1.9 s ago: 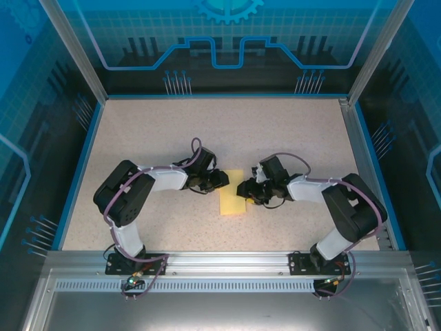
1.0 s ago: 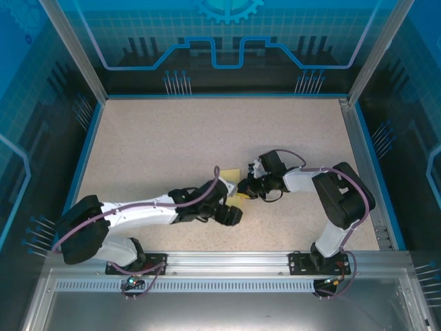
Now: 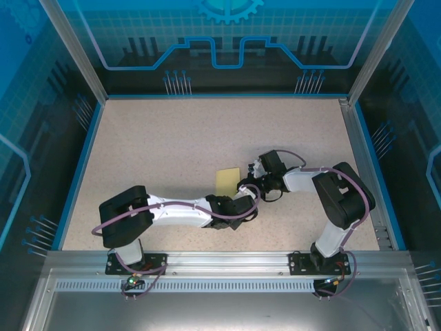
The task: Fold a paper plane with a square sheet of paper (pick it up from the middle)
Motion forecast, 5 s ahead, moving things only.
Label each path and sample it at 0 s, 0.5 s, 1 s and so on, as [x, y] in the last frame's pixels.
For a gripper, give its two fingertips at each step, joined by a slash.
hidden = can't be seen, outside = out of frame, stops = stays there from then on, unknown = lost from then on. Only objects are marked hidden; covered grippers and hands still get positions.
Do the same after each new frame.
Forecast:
robot's left gripper: [230, 206]/[238, 213] [233, 207]/[234, 208] [229, 206]/[229, 206] [228, 202]/[228, 202] [224, 200]/[224, 200] [220, 198]/[221, 199] stops
robot's right gripper: [235, 193]/[237, 194] [236, 192]/[239, 194] [240, 180]/[243, 182] [231, 179]/[232, 180] [232, 183]/[233, 183] [232, 183]/[233, 183] [232, 183]/[233, 183] [232, 183]/[233, 183] [232, 183]/[233, 183] [231, 182]/[233, 183] [237, 182]/[238, 182]

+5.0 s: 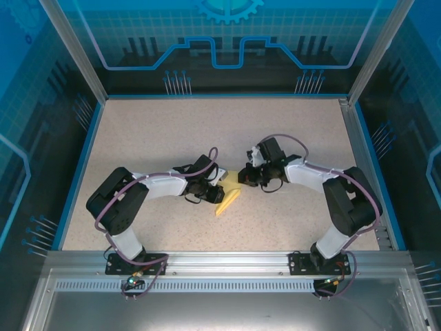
robot's right gripper: [238, 182]/[238, 182] [230, 194]/[230, 194] [229, 197]/[229, 197] [231, 193]/[231, 193] [235, 194]/[235, 194] [236, 190]/[236, 190] [241, 190]/[241, 190] [233, 196]/[233, 197] [227, 202]/[227, 202] [228, 204]/[228, 204] [225, 205]/[225, 205]

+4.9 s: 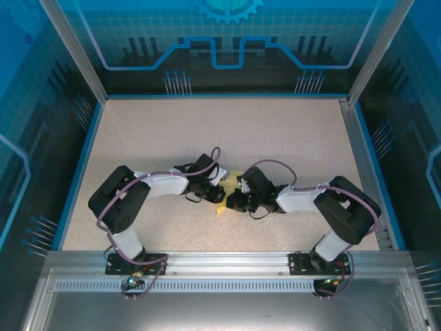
robot's right gripper: [226, 205]/[227, 205] [222, 207]/[222, 207] [221, 208]/[221, 209] [218, 210]/[219, 211] [218, 212]/[219, 212] [214, 212]/[215, 212] [216, 212]/[217, 213] [216, 207]/[217, 207] [216, 212]/[217, 212] [237, 196]/[238, 197] [233, 191]/[234, 191]

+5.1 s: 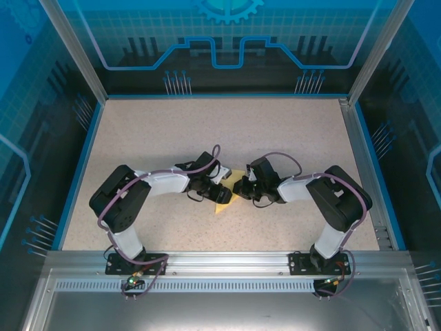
robot's left gripper: [220, 196]/[228, 199] [211, 193]/[219, 194] [222, 207]/[226, 207] [222, 208]/[225, 208] [222, 208]/[225, 208] [221, 208]/[225, 208] [221, 208]/[223, 208] [221, 208]/[222, 208] [220, 208]/[222, 208] [218, 208]/[222, 208] [222, 207]/[225, 207]
robot's right gripper: [233, 191]/[234, 191] [233, 190]/[234, 191] [229, 183]/[231, 184] [227, 195]/[228, 195] [225, 198]/[226, 198] [225, 198]/[226, 198] [230, 192]/[231, 192] [237, 185]/[239, 186] [232, 184]/[233, 185] [228, 196]/[229, 196] [228, 196]/[229, 196]

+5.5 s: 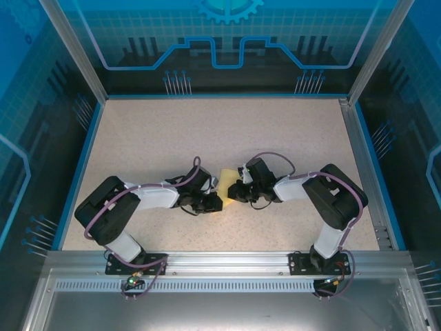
robot's left gripper: [218, 209]/[221, 209] [218, 211]/[220, 210] [213, 213]/[216, 212] [213, 202]/[217, 201] [219, 198]/[222, 197] [217, 198]/[220, 198] [217, 197]/[220, 197] [213, 195]/[224, 195] [213, 206]/[226, 209] [215, 201]/[226, 205] [214, 202]/[222, 205]
robot's right gripper: [228, 196]/[229, 196] [228, 196]/[229, 196] [227, 196]/[229, 196] [229, 187]/[234, 189] [237, 189]/[244, 191] [234, 191]/[241, 194] [231, 189]/[236, 192] [229, 187]/[232, 188] stops

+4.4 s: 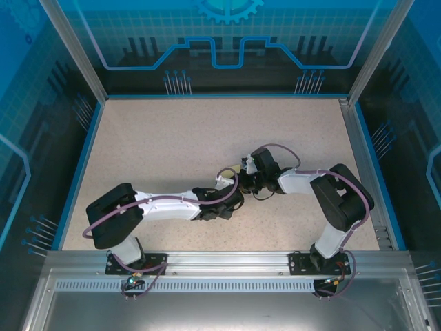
robot's left gripper: [216, 202]/[228, 206] [214, 202]/[223, 205] [215, 202]/[221, 204] [218, 203]/[220, 203] [216, 204]/[218, 204] [218, 203]/[220, 203] [219, 203]/[221, 203] [217, 205]/[221, 204] stops
robot's right gripper: [229, 186]/[231, 187] [228, 186]/[230, 187] [228, 185]/[230, 186] [228, 185]/[231, 186] [234, 175]/[240, 178] [233, 182]/[236, 183] [218, 185]/[220, 186] stops

